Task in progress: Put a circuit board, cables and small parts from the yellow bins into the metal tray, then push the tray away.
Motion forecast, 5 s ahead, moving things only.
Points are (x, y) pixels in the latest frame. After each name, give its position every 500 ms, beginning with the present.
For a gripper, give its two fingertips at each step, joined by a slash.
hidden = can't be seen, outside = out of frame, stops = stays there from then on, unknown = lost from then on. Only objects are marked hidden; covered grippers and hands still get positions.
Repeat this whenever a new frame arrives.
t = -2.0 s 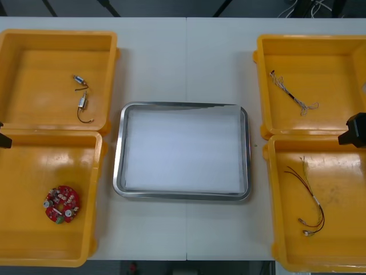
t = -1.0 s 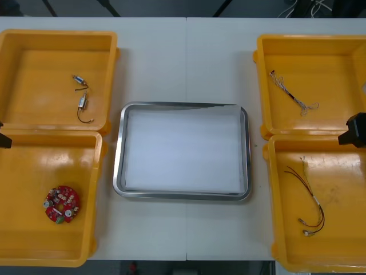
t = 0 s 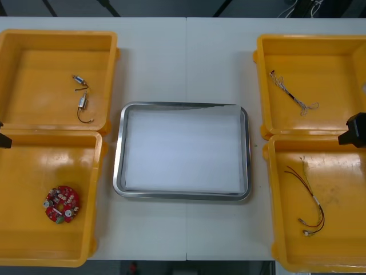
left gripper: (11, 143)/(3, 124) (11, 143)/(3, 124) (11, 143)/(3, 124) (11, 143)/(3, 124) (11, 149)/(3, 130) (16, 162)/(8, 145) (27, 174)/(17, 160) (37, 186)/(27, 174) (45, 195)/(35, 184) (51, 201)/(41, 192) (56, 208)/(47, 199)
right gripper: (339, 140)/(347, 123) (339, 140)/(347, 123) (339, 140)/(347, 123) (339, 140)/(347, 123) (337, 147)/(345, 130) (333, 163)/(340, 148) (328, 179)/(337, 167) (323, 195)/(333, 186) (319, 202)/(329, 194) (314, 204)/(325, 197) (310, 206)/(322, 199)

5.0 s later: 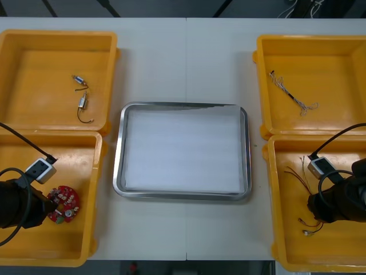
red circuit board: (62, 205) (62, 205) (61, 204) (59, 203) (45, 195) (14, 174) (15, 154) (44, 136) (79, 124) (114, 136) (139, 153)
red, black and yellow wire harness: (313, 198) (314, 194) (328, 184) (341, 173) (336, 155) (328, 147) (326, 147) (327, 144) (328, 141) stops
left gripper: (57, 208)/(47, 200) (56, 209)/(47, 202) (52, 207)/(48, 203) (48, 206)/(47, 203) (35, 197)/(33, 194) (1, 176)/(0, 172) (1, 156)/(0, 153) (33, 136)/(32, 132) (71, 122)/(70, 118) (107, 134)/(106, 131) (132, 152)/(131, 148)
right gripper: (309, 206)/(321, 199) (314, 199)/(319, 197) (329, 185)/(332, 183) (345, 172)/(347, 169) (339, 153)/(341, 151) (331, 150)/(333, 147) (328, 150)/(330, 147) (329, 147)/(332, 144) (331, 144)/(333, 142) stops

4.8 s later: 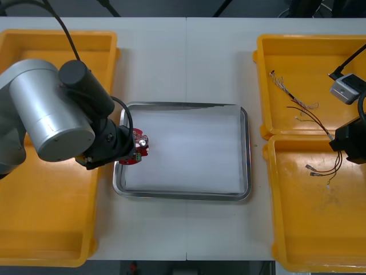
red circuit board: (130, 147) (148, 160) (151, 163) (153, 165) stops
red, black and yellow wire harness: (328, 141) (328, 141) (328, 141) (328, 141) (328, 141) (320, 141) (298, 143) (269, 146) (227, 156) (210, 164) (205, 168)
left gripper: (124, 145)/(123, 142) (141, 159)/(140, 156) (143, 162)/(142, 159) (145, 164)/(145, 160) (145, 164)/(151, 155) (126, 153)/(138, 141) (78, 126)/(97, 113) (36, 100)/(59, 86) (17, 82)/(36, 65) (11, 69)/(27, 50) (42, 70)/(57, 53)
right gripper: (331, 144)/(333, 142) (331, 144)/(333, 142) (331, 144)/(333, 142) (331, 144)/(333, 142) (331, 144)/(333, 142) (322, 144)/(324, 142) (301, 145)/(303, 142) (274, 146)/(276, 144) (234, 154)/(236, 151) (214, 162)/(215, 159) (209, 165)/(208, 161)

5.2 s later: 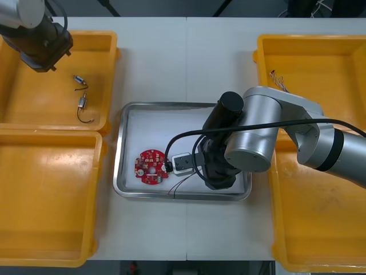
small silver solenoid with lead: (81, 82) (81, 82) (81, 82) (80, 82) (80, 82) (81, 75) (82, 67) (83, 58) (102, 78) (125, 107) (141, 123)
left gripper: (54, 70)/(69, 54) (62, 78)/(75, 65) (69, 86)/(82, 75) (73, 86)/(82, 77) (77, 84)/(82, 78) (79, 77)/(84, 72) (81, 68)/(86, 64) (83, 60)/(88, 56) (101, 79)/(107, 75) (124, 106)/(130, 103) (139, 122)/(146, 119)
right gripper: (206, 166)/(206, 162) (218, 164)/(219, 156) (229, 161)/(232, 149) (263, 137)/(267, 122) (304, 108)/(307, 91) (307, 99)/(312, 82) (302, 94)/(308, 79) (297, 90)/(303, 77) (288, 97)/(295, 86) (286, 100)/(292, 92) (293, 92)/(296, 89)

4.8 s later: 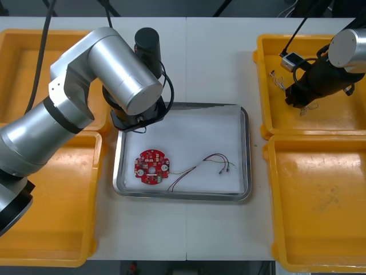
black and white twisted cable: (292, 96) (301, 83) (310, 69) (317, 60) (310, 64) (269, 73) (237, 99) (209, 129) (203, 136) stops
small silver solenoid with lead: (141, 121) (141, 126) (142, 130) (142, 134) stops
left gripper: (140, 120)/(145, 117) (139, 125)/(146, 122) (139, 130)/(146, 127) (131, 128)/(141, 124) (90, 99)/(112, 90) (60, 84)/(83, 79) (66, 88)/(79, 79) (79, 95)/(81, 80) (80, 100)/(85, 88) (79, 103)/(88, 97) (78, 101)/(86, 100)
right gripper: (289, 97)/(292, 95) (300, 85)/(302, 82) (311, 72)/(313, 69) (318, 62)/(321, 59) (312, 67)/(315, 64) (272, 75)/(274, 72) (240, 100)/(241, 97) (212, 130)/(213, 127) (207, 139)/(207, 133) (207, 142)/(208, 133) (226, 123)/(229, 107)

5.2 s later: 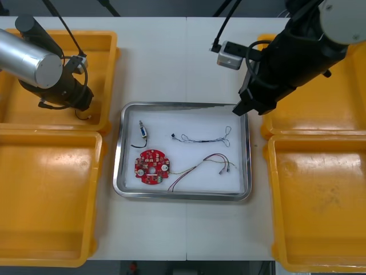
small silver solenoid with lead: (81, 103) (75, 92) (69, 81) (71, 77) (93, 80) (121, 93) (140, 105) (152, 119) (156, 126) (157, 128) (157, 129)
left gripper: (78, 100)/(85, 101) (72, 89)/(79, 90) (66, 77)/(73, 79) (68, 74)/(74, 76) (89, 78)/(96, 78) (116, 90)/(123, 90) (136, 103)/(143, 102) (148, 116)/(154, 115) (151, 123)/(157, 122) (151, 126)/(159, 124) (152, 127)/(160, 125)
right gripper: (235, 112)/(240, 93) (281, 105)/(288, 82) (327, 97)/(337, 72) (337, 119)/(347, 95) (342, 133)/(349, 110) (342, 143)/(348, 123) (341, 144)/(347, 125) stops

